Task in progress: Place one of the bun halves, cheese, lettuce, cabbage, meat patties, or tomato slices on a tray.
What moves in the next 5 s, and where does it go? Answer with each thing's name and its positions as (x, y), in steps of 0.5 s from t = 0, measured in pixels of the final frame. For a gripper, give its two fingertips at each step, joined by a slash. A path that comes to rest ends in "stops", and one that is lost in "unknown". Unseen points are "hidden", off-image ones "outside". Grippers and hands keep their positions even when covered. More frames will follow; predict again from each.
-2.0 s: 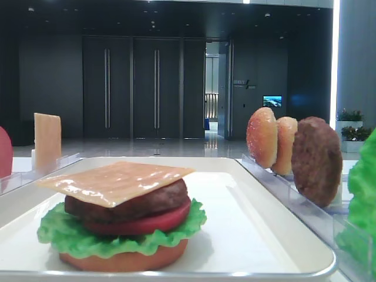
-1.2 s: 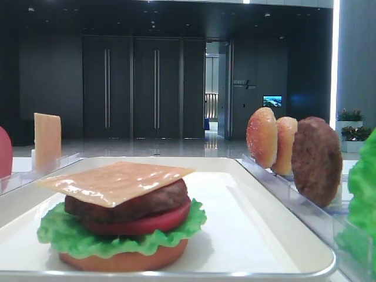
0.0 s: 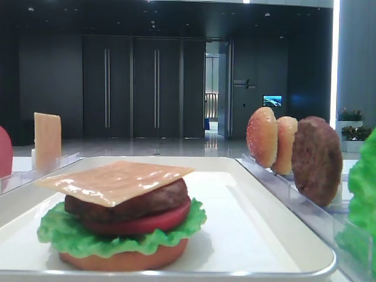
robot's right gripper: outside outside outside (367, 64)/outside (347, 60)/outside (269, 62)/(296, 67) (253, 77)/(280, 81) (250, 93)/(276, 98) (243, 105)/(269, 109) stops

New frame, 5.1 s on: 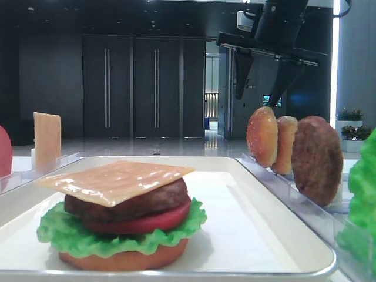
sesame top bun half: (262, 137) (262, 137) (262, 137) (262, 137) (261, 137) (259, 116) (250, 90) (227, 53) (210, 24) (151, 17) (115, 51)
robot's right gripper: (241, 103)/(267, 108) (241, 103)/(267, 108) (243, 122)/(269, 126) (245, 122)/(266, 125) (250, 123)/(262, 125) (249, 104)/(261, 107) (244, 77)/(257, 80) (223, 34)/(235, 39) (205, 8)/(220, 16) outside outside/(122, 16)

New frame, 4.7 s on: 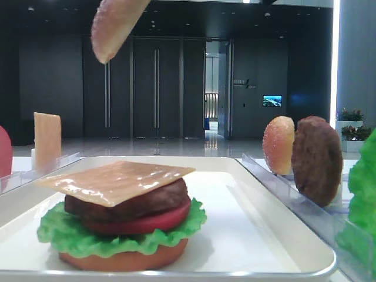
sesame top bun half: (122, 16) (112, 69) (103, 96) (95, 121) (99, 123) (101, 125) (102, 127) (103, 129) (110, 134) (118, 138) (121, 142)
robot's right gripper: outside (112, 27)/(128, 49) (99, 67)/(114, 87) (98, 81)/(114, 101) (102, 84)/(118, 104) (104, 86)/(120, 105) (106, 89)/(122, 108) (106, 90)/(125, 112) (113, 96)/(139, 123) (109, 93)/(143, 128) (97, 91)/(136, 131)

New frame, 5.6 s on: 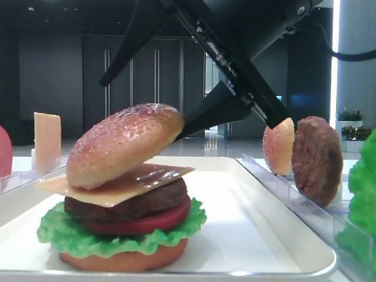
sesame top bun half: (124, 146) (129, 152) (128, 158) (128, 160) (129, 161) stops
robot's right gripper: (105, 97)/(149, 138) (114, 106)/(162, 146) (113, 115)/(164, 153) (123, 123)/(174, 158) (123, 105)/(174, 140) (128, 99)/(182, 132) (143, 53)/(200, 86) (216, 30)/(269, 44) (295, 47)/(342, 56) outside outside

